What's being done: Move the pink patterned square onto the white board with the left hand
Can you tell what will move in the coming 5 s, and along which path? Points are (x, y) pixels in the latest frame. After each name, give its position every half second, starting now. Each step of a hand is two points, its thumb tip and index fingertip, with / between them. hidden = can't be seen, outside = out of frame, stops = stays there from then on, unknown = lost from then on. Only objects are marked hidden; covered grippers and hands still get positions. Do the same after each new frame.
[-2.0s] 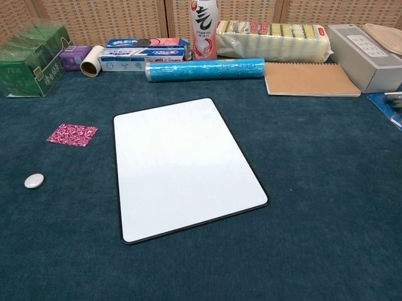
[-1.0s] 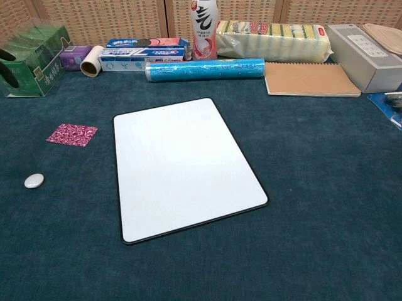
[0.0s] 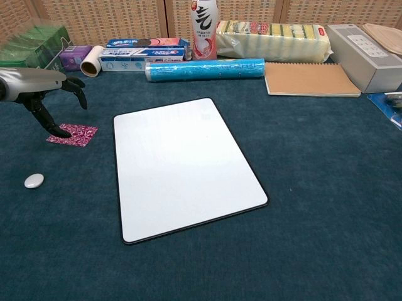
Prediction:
left robot hand: (70, 135)/(85, 108) (70, 146)/(85, 119) (67, 146)/(82, 120) (69, 147)/(83, 121) (70, 147)/(82, 122) (71, 146)/(82, 123) (69, 145)/(78, 123) (65, 145)/(74, 124) (65, 144)/(75, 124) (65, 142)/(75, 124) (68, 145)/(75, 124)

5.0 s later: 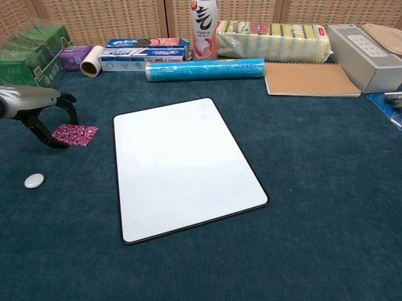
pink patterned card: (72, 135) (72, 133) (78, 126) (98, 115) (155, 127) (171, 134) (174, 139) stops
left robot hand: (68, 145)/(75, 124) (67, 143)/(76, 123) (70, 135)/(79, 115) (90, 121)/(94, 106) (148, 132)/(151, 117) (168, 139)/(167, 124) (150, 136)/(161, 97) (80, 156)/(105, 110) (37, 181)/(61, 144) (34, 188)/(50, 161) (32, 191)/(45, 170)

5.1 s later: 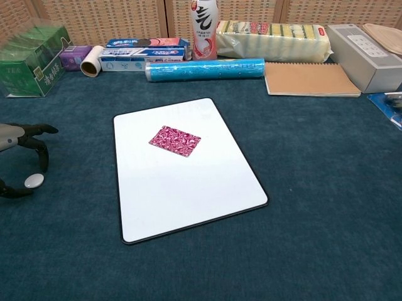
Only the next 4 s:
white round magnet: (34, 181) (34, 180) (38, 170) (81, 132) (144, 125) (166, 128) (166, 132) (166, 136) (166, 136)
left robot hand: (32, 192)/(44, 171) (37, 189)/(44, 172) (41, 180)/(45, 165) (84, 143)/(88, 126) (148, 134)/(149, 119) (171, 136)/(170, 123) (171, 137)/(173, 116) (154, 128)/(170, 83) (133, 115)/(155, 50)

